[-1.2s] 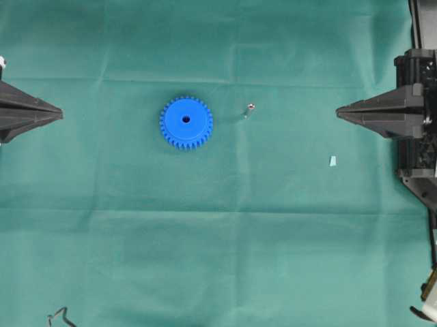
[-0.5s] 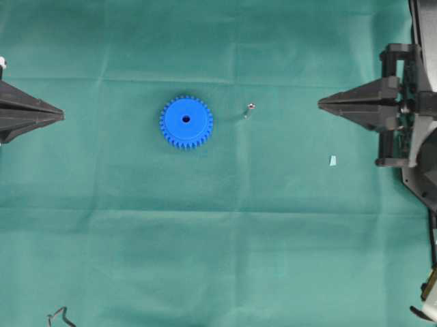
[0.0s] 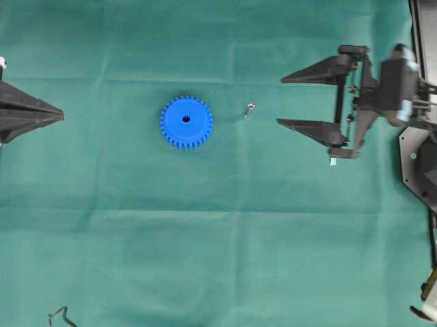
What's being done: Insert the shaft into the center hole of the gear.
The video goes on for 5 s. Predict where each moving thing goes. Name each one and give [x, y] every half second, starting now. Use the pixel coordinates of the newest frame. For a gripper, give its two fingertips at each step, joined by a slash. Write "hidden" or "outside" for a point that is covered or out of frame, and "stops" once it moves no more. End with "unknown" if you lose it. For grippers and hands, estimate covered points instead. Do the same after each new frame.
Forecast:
small metal shaft: [249, 110] [249, 110] [249, 110] [249, 110] [251, 106] [254, 103] [236, 104] [213, 106] [189, 108] [183, 108] [184, 112]
robot's right gripper: [279, 121]/[284, 77] [250, 120]/[259, 83] [245, 122]/[256, 88] [248, 109]/[250, 102] [249, 107]/[251, 101] [257, 100]/[259, 94] [232, 104]/[234, 97] [198, 105]/[200, 98] [182, 107]/[184, 100] stops

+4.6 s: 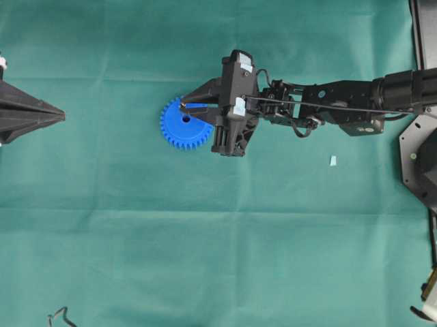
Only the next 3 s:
small metal shaft: [183, 108] [184, 113] [185, 121] [183, 121] [185, 116] stops
robot's right gripper: [182, 110]/[183, 103] [183, 110]/[184, 103] [183, 123]/[184, 116] [182, 123]/[183, 116] [183, 111]/[185, 104] [183, 114]/[185, 107] [183, 115]/[185, 108]

